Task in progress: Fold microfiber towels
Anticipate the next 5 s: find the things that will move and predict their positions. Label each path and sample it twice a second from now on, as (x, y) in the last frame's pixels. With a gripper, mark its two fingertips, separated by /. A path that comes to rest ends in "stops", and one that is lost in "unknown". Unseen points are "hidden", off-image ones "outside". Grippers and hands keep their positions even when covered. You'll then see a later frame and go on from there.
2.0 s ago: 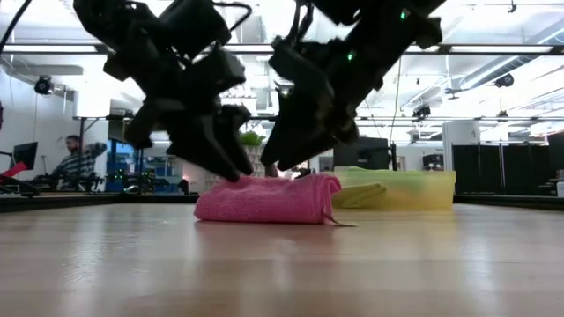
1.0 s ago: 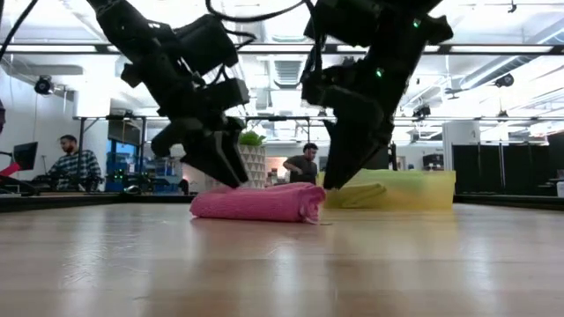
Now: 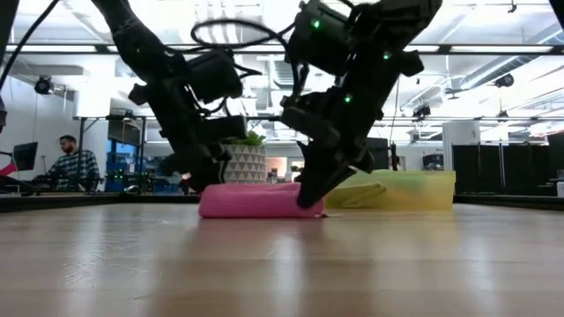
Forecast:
pink microfiber towel: (261, 201) (260, 201) (259, 202) (257, 203) (256, 203) (257, 202) (258, 201) (262, 197) (300, 107) (353, 105) (392, 132)
robot's left gripper: (224, 215)/(224, 215) (192, 203)/(192, 203) (226, 181)/(226, 181) (216, 210)/(216, 210) (218, 208)/(218, 208) (238, 194)/(238, 194) (233, 212)/(233, 212) (250, 144)/(250, 144) (219, 42)/(219, 42) (205, 86)/(205, 86) (217, 83)/(217, 83)
robot's right gripper: (301, 205)/(302, 206) (307, 157)/(308, 158) (279, 150)/(283, 158) (283, 185)/(276, 165) (296, 231)/(284, 201) (284, 226)/(273, 196) (275, 233)/(266, 215) (267, 210)/(267, 209) (293, 87)/(293, 87) (343, 78)/(343, 78) (395, 105)/(396, 104)

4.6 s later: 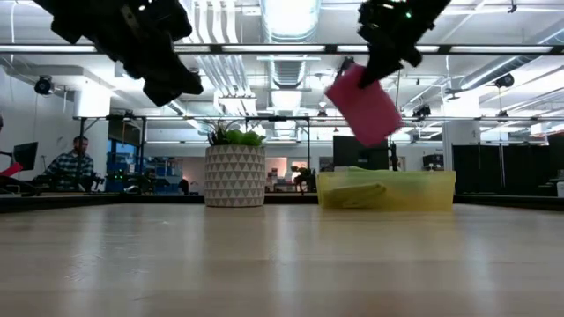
pink microfiber towel: (364, 105) (399, 139) (384, 180) (376, 180) stops
robot's left gripper: (201, 90)/(201, 90) (228, 76)/(228, 76) (247, 77)/(247, 77) (247, 77)/(247, 77) (247, 77)/(247, 77) (247, 77)/(247, 77) (247, 77)/(247, 77) (250, 87)/(250, 87) (250, 90)/(250, 90) (254, 77)/(254, 77) outside
robot's right gripper: (357, 85)/(357, 85) (390, 117)/(390, 117) (371, 177)/(371, 177) (356, 174)/(358, 172) (348, 145)/(351, 145) (351, 176)/(351, 176) (392, 167)/(392, 167) (394, 142)/(394, 142) (437, 183)/(437, 183) (389, 129)/(389, 129) outside

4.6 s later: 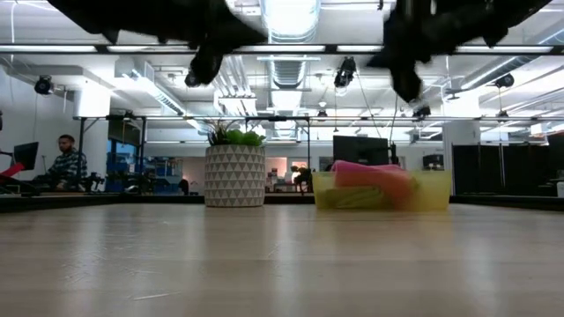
robot's left gripper: (263, 52)/(263, 52) outside outside outside (140, 21)/(140, 21) (143, 28)/(143, 28) (148, 35)/(148, 35) (154, 48)/(154, 48) (155, 52)/(155, 52) stops
robot's right gripper: (364, 86)/(364, 86) outside outside outside outside outside outside (473, 53)/(468, 63) stops

